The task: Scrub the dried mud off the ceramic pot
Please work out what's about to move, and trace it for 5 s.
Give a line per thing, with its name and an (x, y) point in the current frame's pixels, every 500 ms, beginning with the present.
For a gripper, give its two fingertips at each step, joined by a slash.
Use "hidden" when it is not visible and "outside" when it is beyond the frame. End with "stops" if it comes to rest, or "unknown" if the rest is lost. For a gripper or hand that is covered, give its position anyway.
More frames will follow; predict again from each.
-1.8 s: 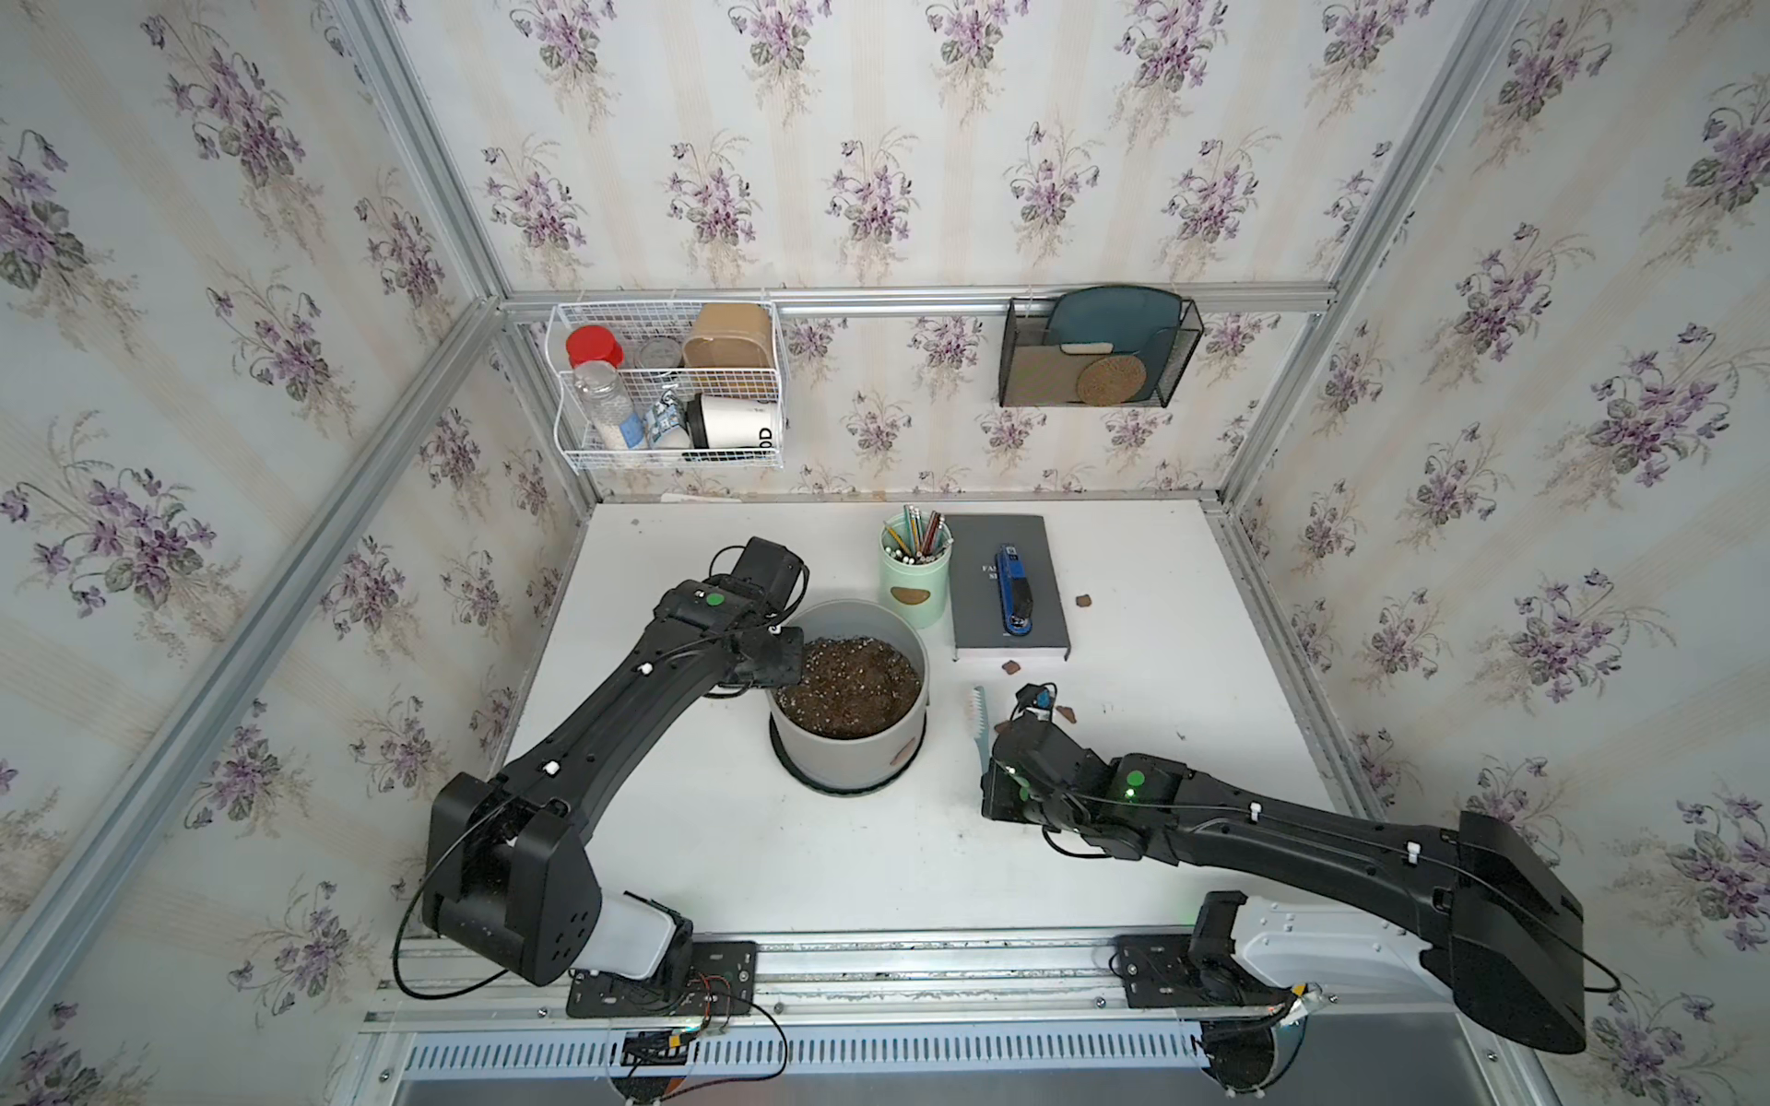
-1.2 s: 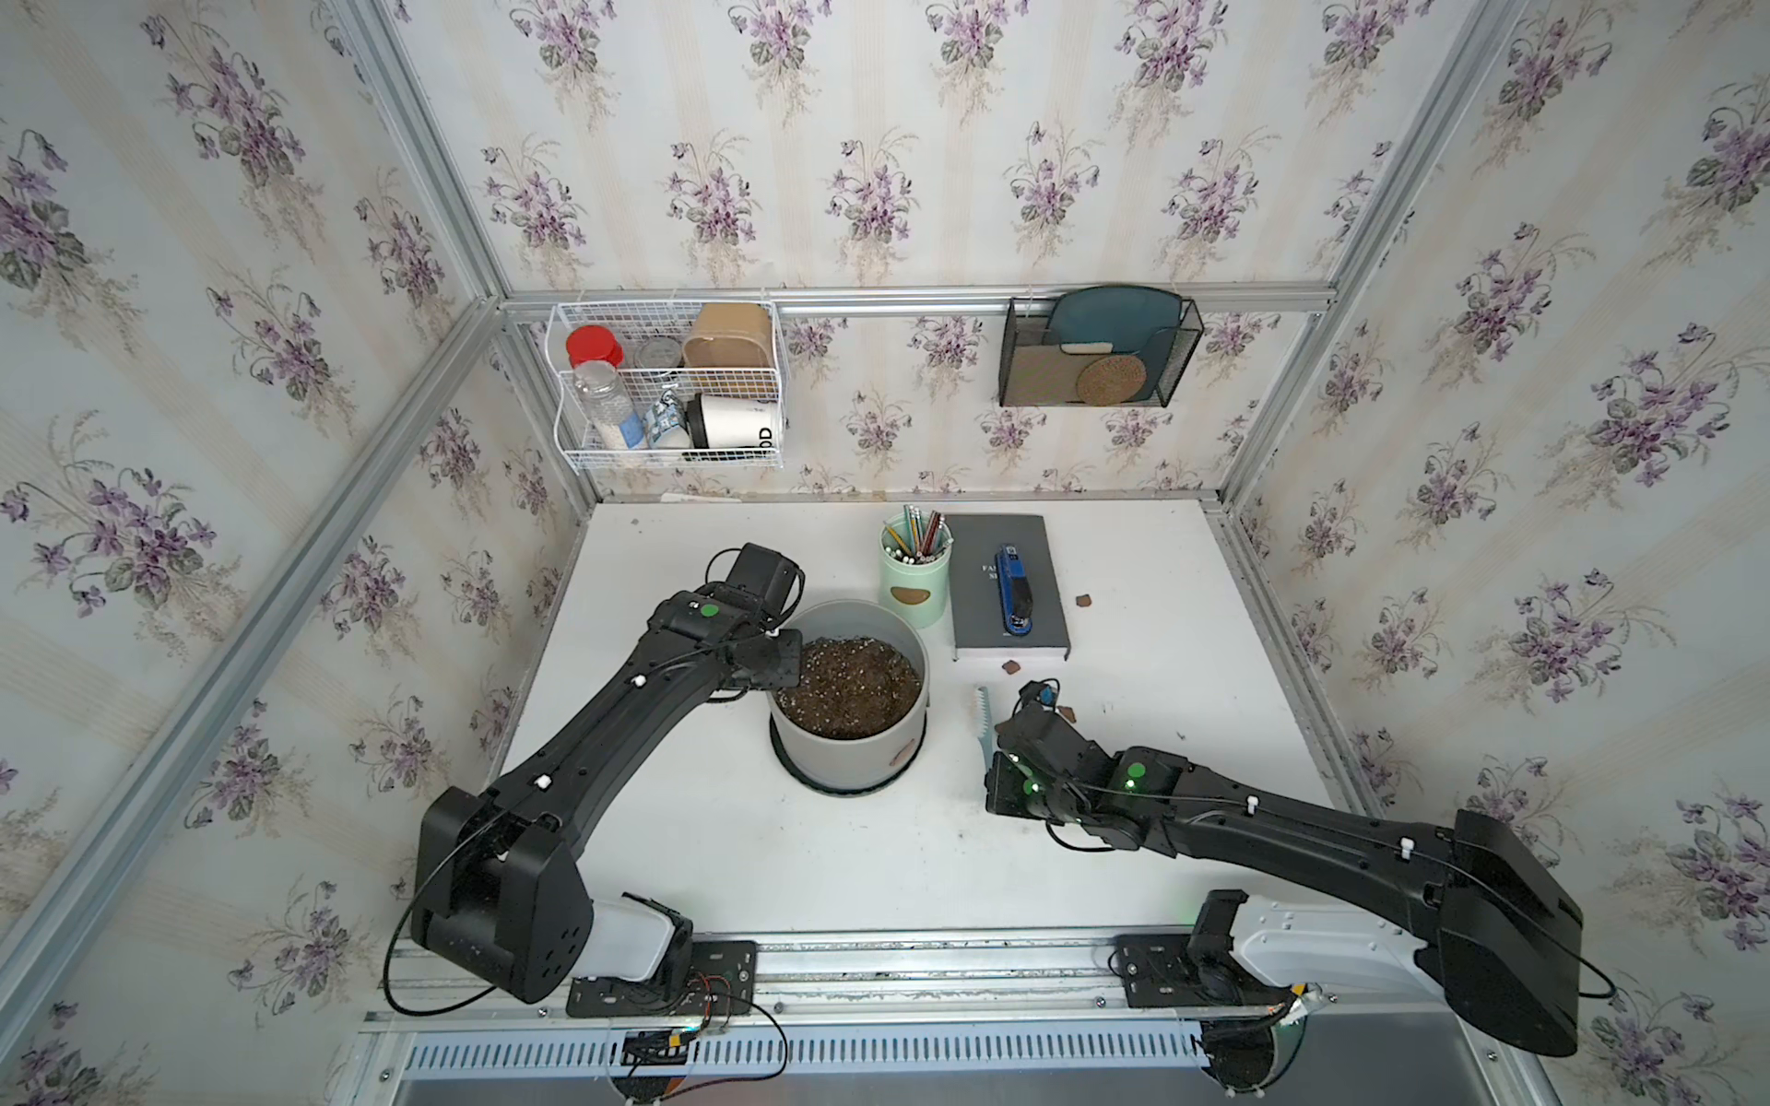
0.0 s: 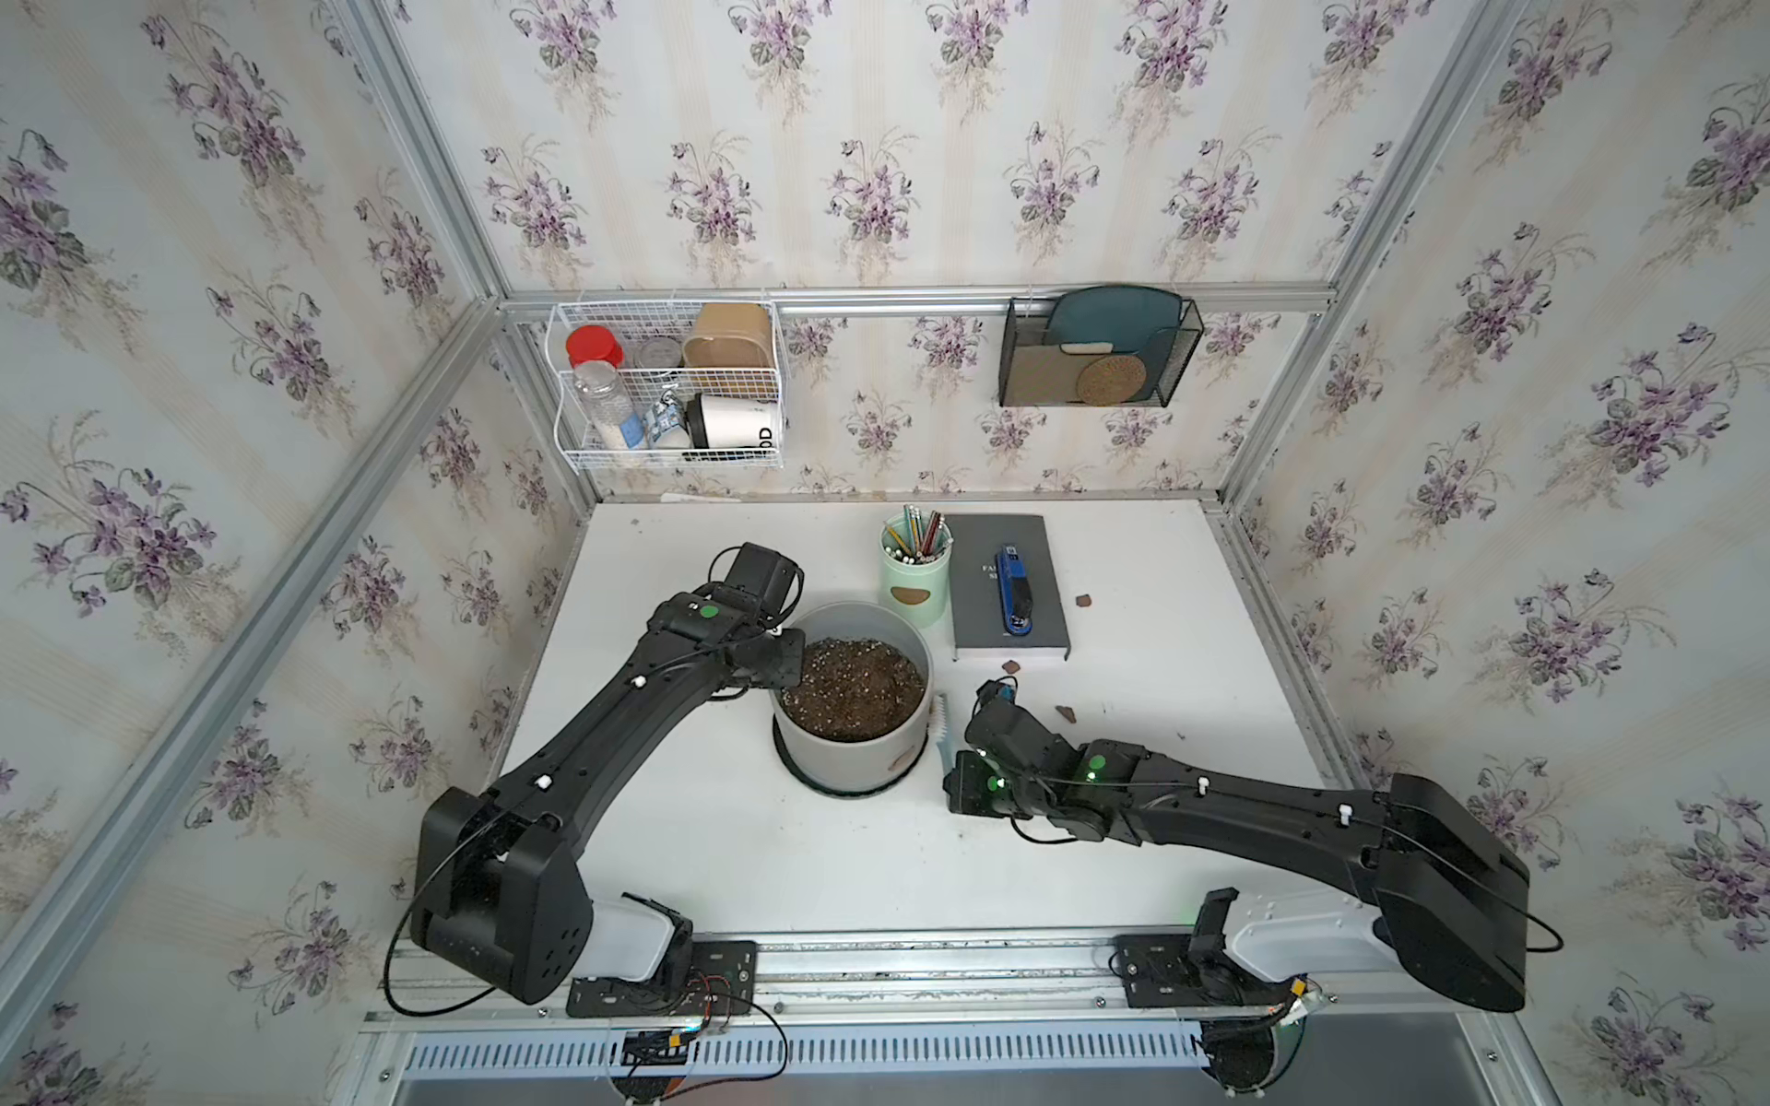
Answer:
light blue scrub brush: (946, 749) (971, 741) (996, 733) (1000, 737) (989, 750) (981, 757) (970, 751) (968, 747) (952, 744) (946, 742) (955, 728)
robot's left gripper: (777, 668)/(784, 669) (777, 668)/(784, 668) (777, 667)/(785, 668) (785, 639)/(812, 639) (768, 664)/(775, 664) (770, 653)/(798, 652) (773, 654)/(786, 654) (775, 666)/(781, 666) stops
robot's right gripper: (945, 785)/(948, 785) (973, 760)/(976, 760) (1014, 760)/(1017, 760) (989, 793)/(992, 793) (987, 794)/(990, 795) (979, 799)/(982, 799) (969, 793)/(972, 793) (971, 789)/(973, 789) (953, 783)/(956, 783) (945, 781)/(948, 781) (951, 769)/(954, 769)

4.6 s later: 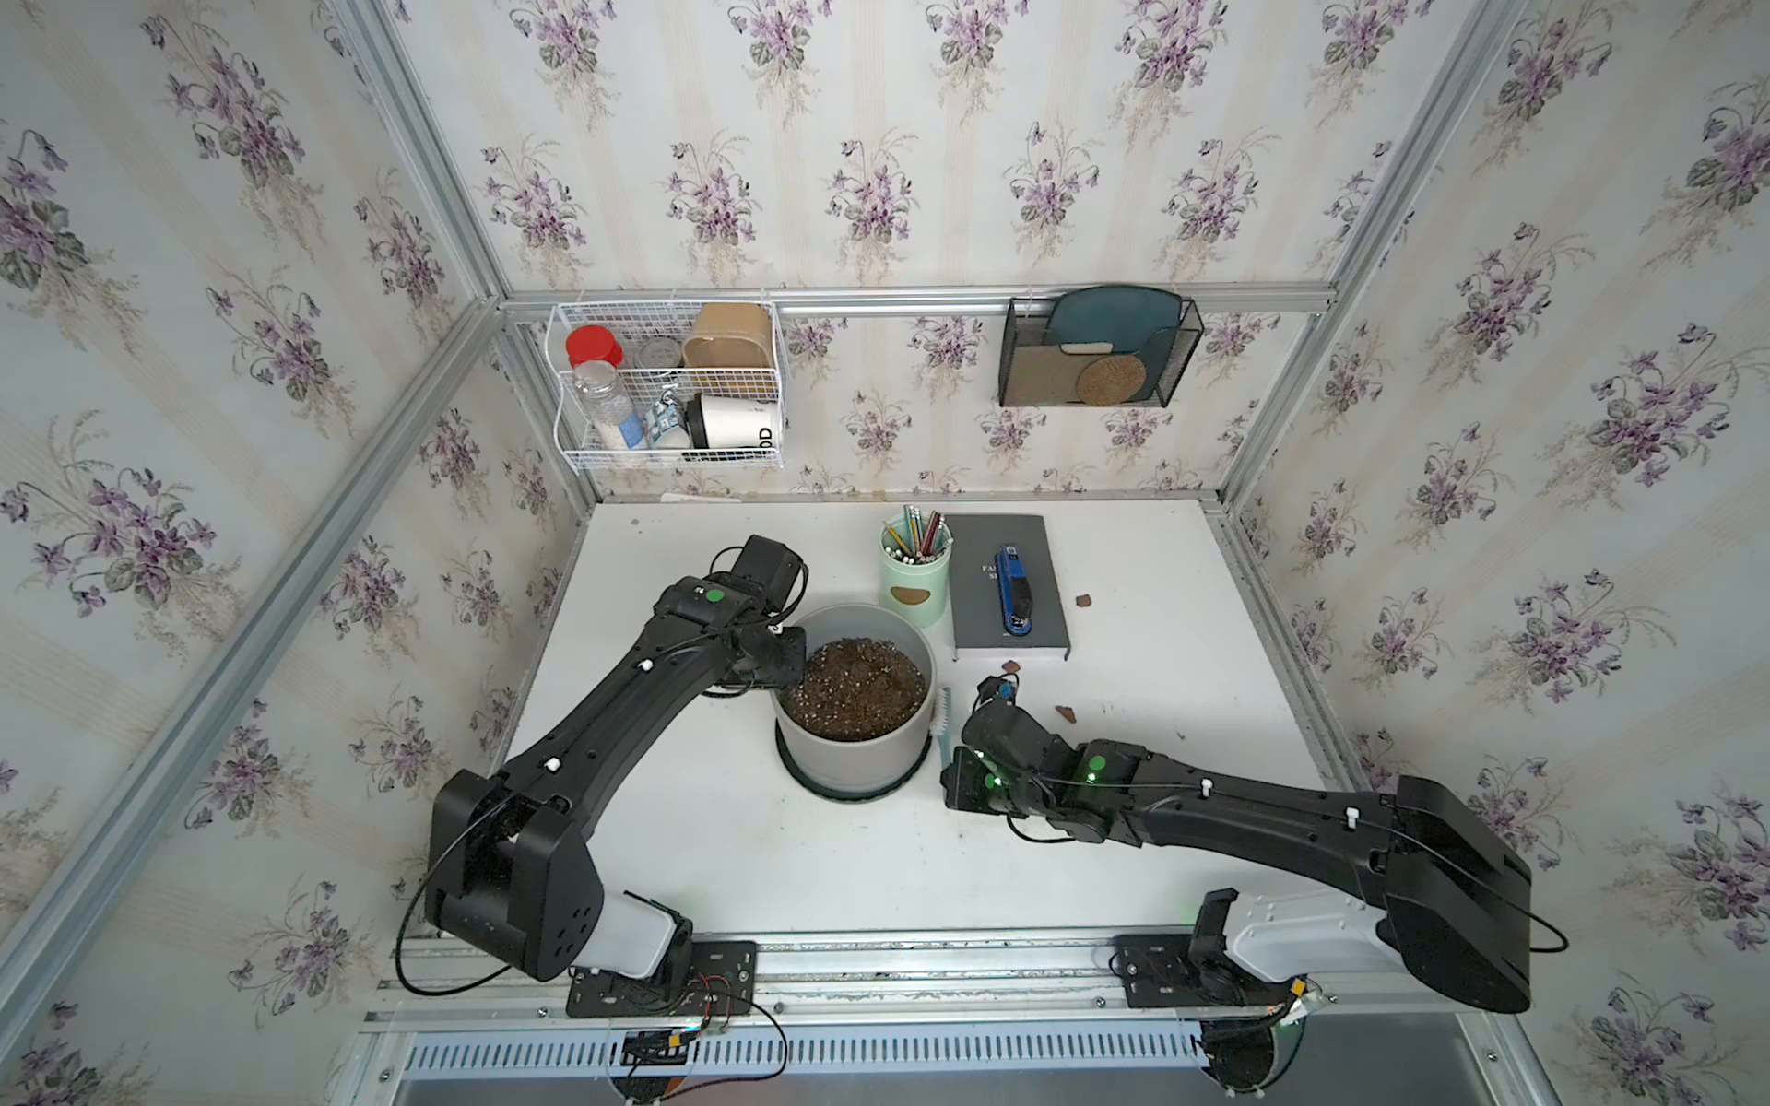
light blue scrub brush: (946, 741) (957, 724) (954, 729) (950, 733) (961, 726) (997, 711) (1014, 729) (1040, 743) (1081, 770) (1091, 782) (1092, 785)
robot's right gripper: (943, 779)/(945, 779) (958, 764)/(961, 765) (1001, 757)/(1004, 757) (954, 780)/(957, 781) (954, 765)/(956, 765) (1000, 747)/(1003, 747) (1018, 772)/(1021, 772) (1024, 786)/(1027, 786) (1091, 811)/(1094, 812) (1090, 823)/(1093, 824) (1076, 819)/(1099, 827)

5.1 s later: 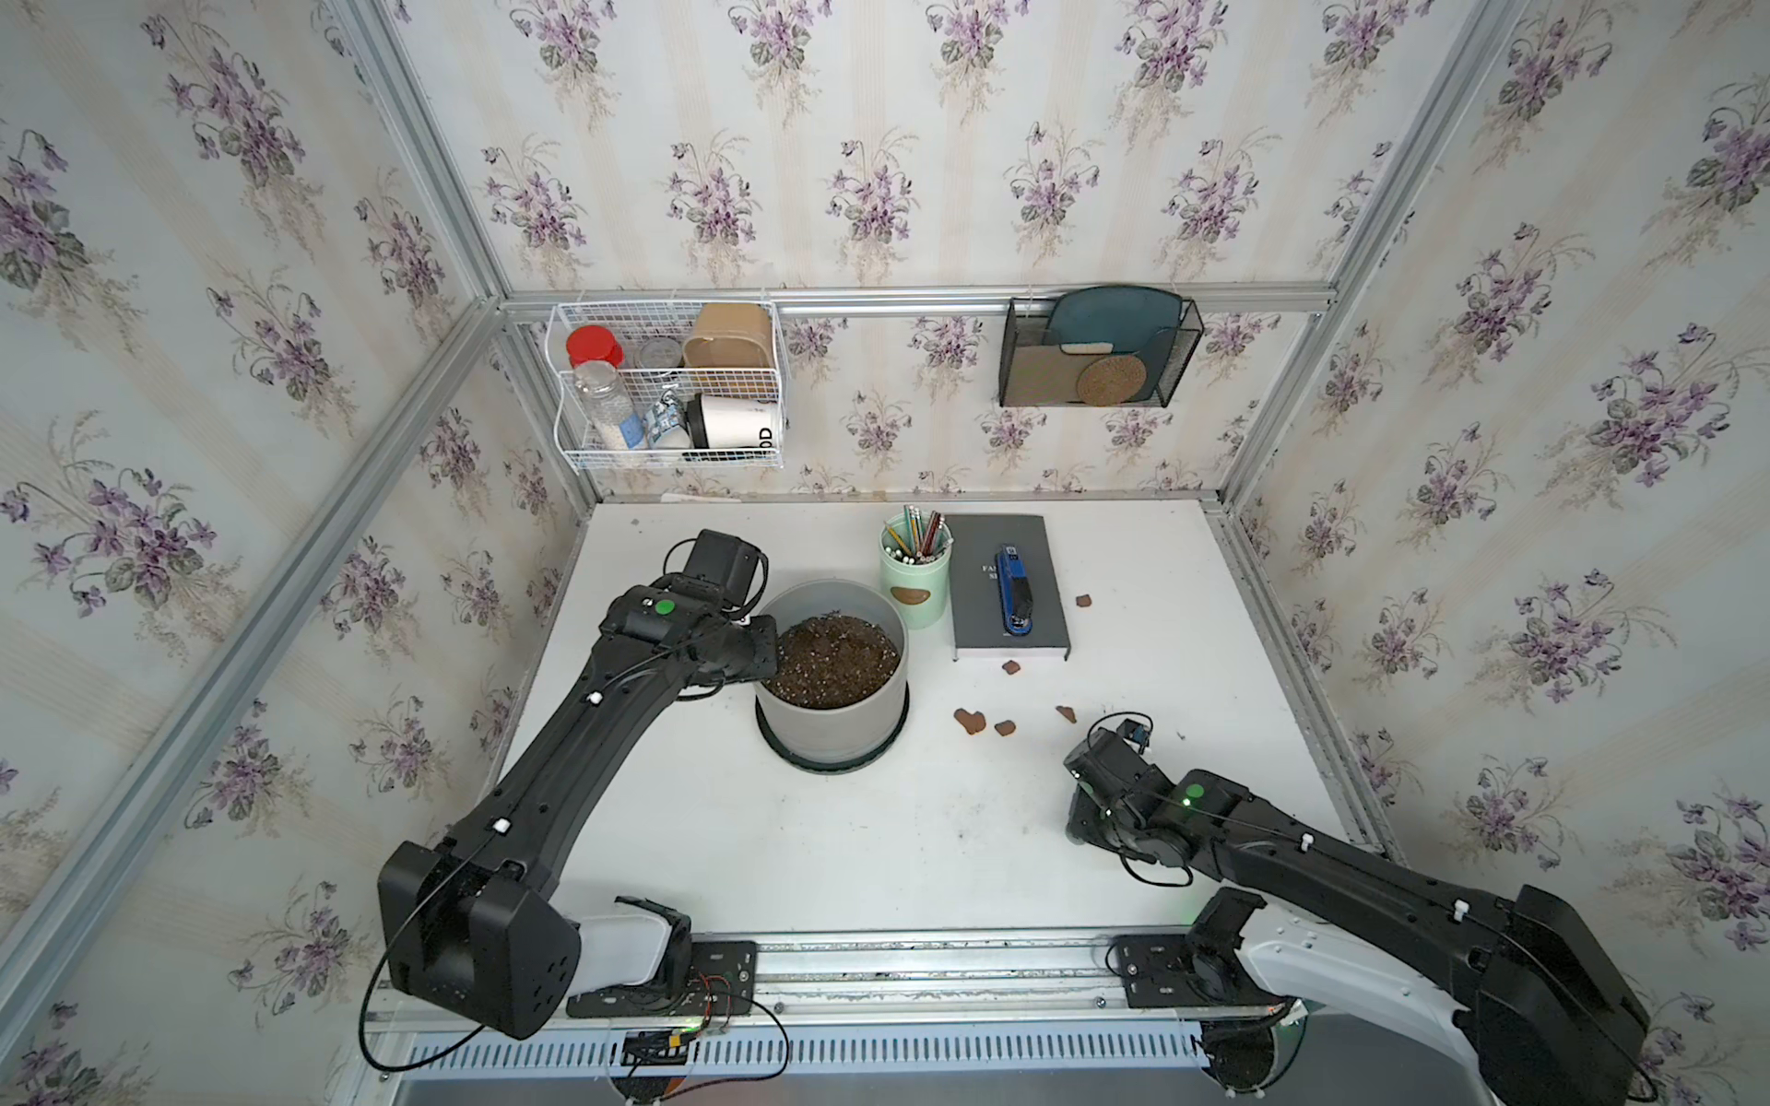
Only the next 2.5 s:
robot's left gripper: (748, 661)/(762, 659) (702, 616)/(735, 609) (625, 612)/(674, 603) (635, 665)/(689, 653) (651, 650)/(719, 641) (657, 645)/(725, 639)
robot's right gripper: (1076, 813)/(1099, 821) (1082, 693)/(1140, 715) (1179, 665)/(1249, 705) (1192, 658)/(1259, 694) (1146, 634)/(1214, 649) (1134, 626)/(1202, 635)

